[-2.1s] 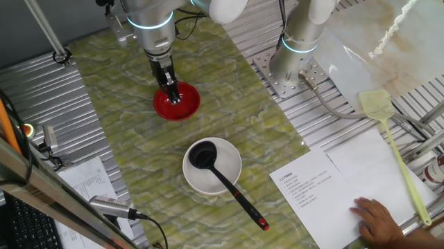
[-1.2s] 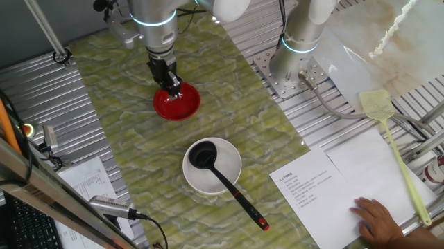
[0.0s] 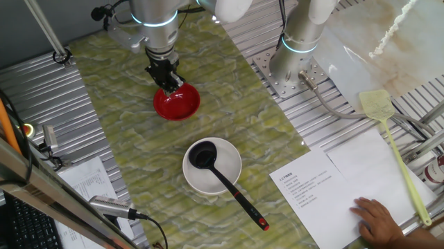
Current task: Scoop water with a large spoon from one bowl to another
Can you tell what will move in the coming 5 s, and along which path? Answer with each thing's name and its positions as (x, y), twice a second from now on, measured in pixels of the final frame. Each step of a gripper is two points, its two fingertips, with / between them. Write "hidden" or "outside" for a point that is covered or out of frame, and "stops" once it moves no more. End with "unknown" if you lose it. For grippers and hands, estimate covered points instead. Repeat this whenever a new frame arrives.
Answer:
gripper: (168, 94)/(168, 94) (169, 98)/(169, 98) (174, 106)/(174, 106) (176, 112)/(176, 112) (178, 118)/(178, 118) (180, 125)/(180, 125) (181, 126)/(181, 126) (181, 126)/(181, 126) (182, 127)/(182, 127) (188, 138)/(186, 139) (188, 139)/(186, 139)

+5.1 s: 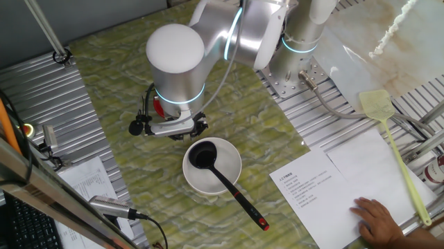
gripper: (188, 139)/(186, 139) (188, 139)/(186, 139) (188, 139)/(186, 139) (190, 141)/(188, 141) (197, 158)/(197, 158) (198, 158)/(198, 158) (202, 161)/(202, 161) (205, 166)/(205, 166) (208, 169)/(208, 169) stops

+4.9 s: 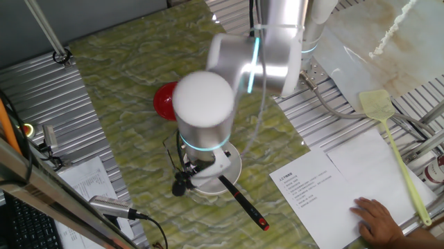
gripper: (209, 169)/(209, 169) (209, 170)/(209, 170) (216, 176)/(216, 176) (223, 183)/(222, 184) (231, 184)/(226, 189) (231, 186)/(225, 190) (230, 185)/(226, 190) (238, 193)/(233, 197) (241, 195)/(237, 200) (244, 195)/(238, 202) (230, 188)/(225, 193)

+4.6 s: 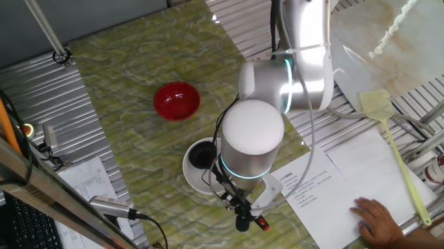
gripper: (244, 193)/(236, 202) (230, 190)/(226, 195) (236, 191)/(227, 201) (234, 192)/(227, 200) (238, 194)/(229, 205) (246, 198)/(238, 209) (248, 193)/(240, 203) (251, 196)/(242, 206) (250, 198)/(241, 208) stops

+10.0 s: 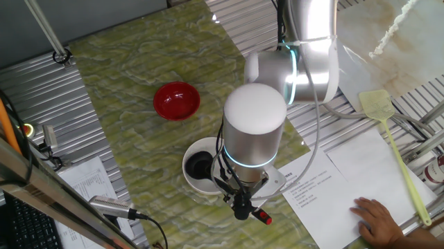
large black spoon: (225, 186) (225, 185) (226, 185) (227, 184) (229, 184) (231, 183) (233, 183) (234, 181) (235, 181) (238, 178) (241, 177)
gripper: (249, 200)/(244, 205) (249, 198)/(244, 203) (249, 197)/(243, 202) (249, 196)/(244, 201) (250, 194)/(244, 199) (251, 193)/(245, 198) (253, 191)/(247, 196) (254, 189)/(248, 194) (256, 187)/(250, 191) (257, 184)/(251, 188) (259, 183)/(253, 187)

